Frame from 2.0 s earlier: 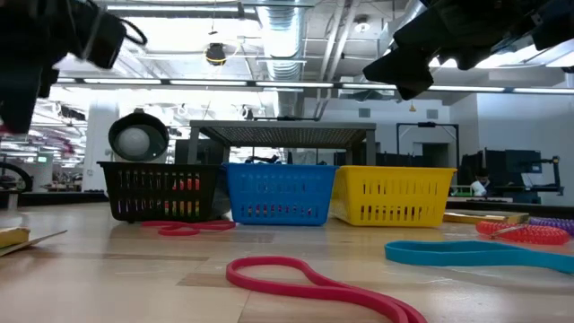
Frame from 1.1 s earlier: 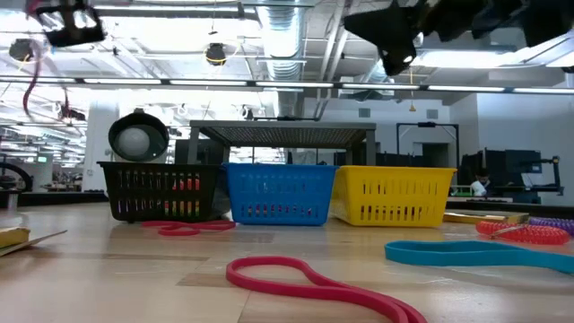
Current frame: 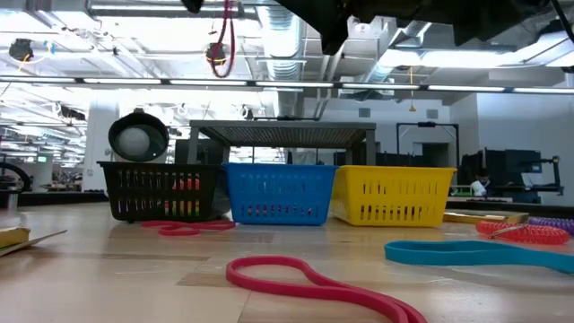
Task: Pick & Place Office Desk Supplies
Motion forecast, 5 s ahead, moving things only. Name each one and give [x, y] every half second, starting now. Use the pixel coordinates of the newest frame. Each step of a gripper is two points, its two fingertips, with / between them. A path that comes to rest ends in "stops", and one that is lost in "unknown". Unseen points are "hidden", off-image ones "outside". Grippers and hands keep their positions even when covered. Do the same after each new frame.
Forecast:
red rubber band: [223, 32] [260, 15] [280, 8] [274, 18] [274, 20] [283, 21] [281, 63] [276, 115] [257, 161] [274, 198] [282, 208]
robot's left gripper: outside outside outside outside outside outside [231, 56]/[229, 41] [205, 38]/[200, 22] [197, 28]/[190, 10] stops
robot's right gripper: outside outside outside outside outside outside [281, 60]/[281, 60] [272, 87]/[272, 87] [250, 147]/[250, 147] [276, 180]/[276, 180] [284, 182]/[284, 183]

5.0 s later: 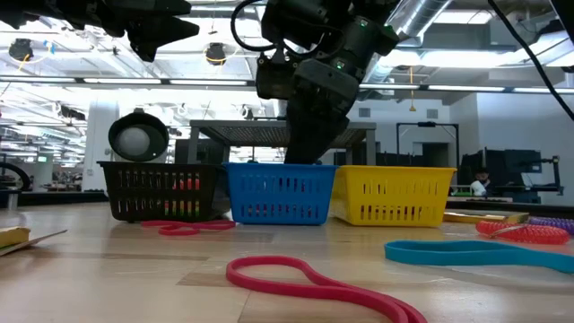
robot's left gripper: [198, 28]/[190, 10] [198, 28]/[190, 10] [198, 28]/[190, 10] [198, 28]/[190, 10] [196, 34]/[189, 16] [187, 11]/outside outside outside outside outside outside
robot's right gripper: [284, 182]/[284, 183] [282, 180]/[283, 184] [289, 176]/[289, 182] [290, 173]/[289, 170] [289, 91]/[287, 95] outside/[327, 16] outside outside/[403, 17] outside/[446, 63] [569, 148]/[461, 172] outside/[495, 210]

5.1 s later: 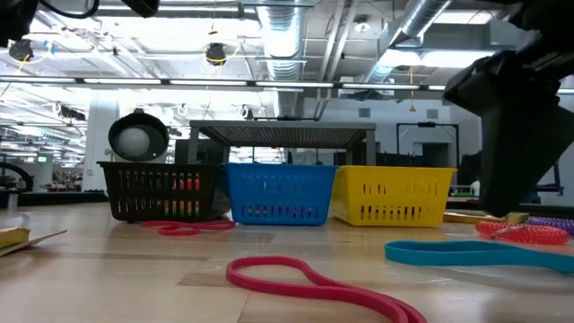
teal rubber band: [489, 256] [489, 256] [489, 256] [489, 256] [496, 253] [504, 249] [491, 144] hidden hidden hidden [361, 14]
robot's right gripper: outside/[492, 206] outside/[482, 199] outside/[490, 237] outside/[498, 258] [535, 268]/[532, 267] [541, 244]/[540, 244] outside outside outside outside outside

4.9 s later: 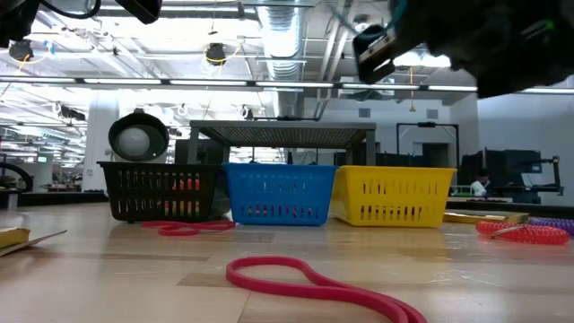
teal rubber band: [368, 14] [336, 11] [304, 8] [286, 3] [281, 3] [278, 3] [256, 4] [241, 12] [245, 30] [253, 55] [278, 110]
robot's left gripper: outside [222, 4]/outside [261, 7]/outside outside outside outside outside outside [246, 36]/[245, 35] [250, 35]/[250, 35] [286, 85]/[286, 84]

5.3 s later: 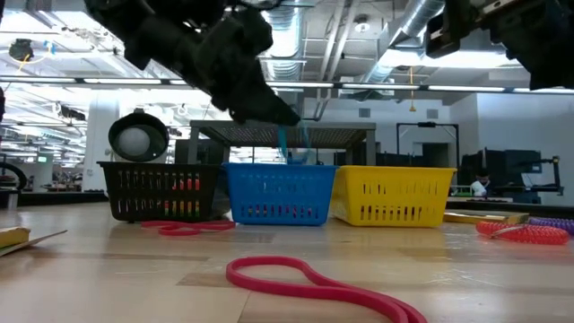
teal rubber band: [293, 144] [289, 175] [282, 196] stops
robot's left gripper: [294, 121]/[294, 121] [295, 169]/[295, 169] [292, 177]/[292, 176] [293, 162]/[295, 155] [285, 99]/[288, 87] [259, 67]/[253, 47] [135, 116]/[122, 93] outside outside outside outside
robot's right gripper: outside outside outside outside outside outside/[423, 6] outside/[416, 8] outside/[420, 6] stops

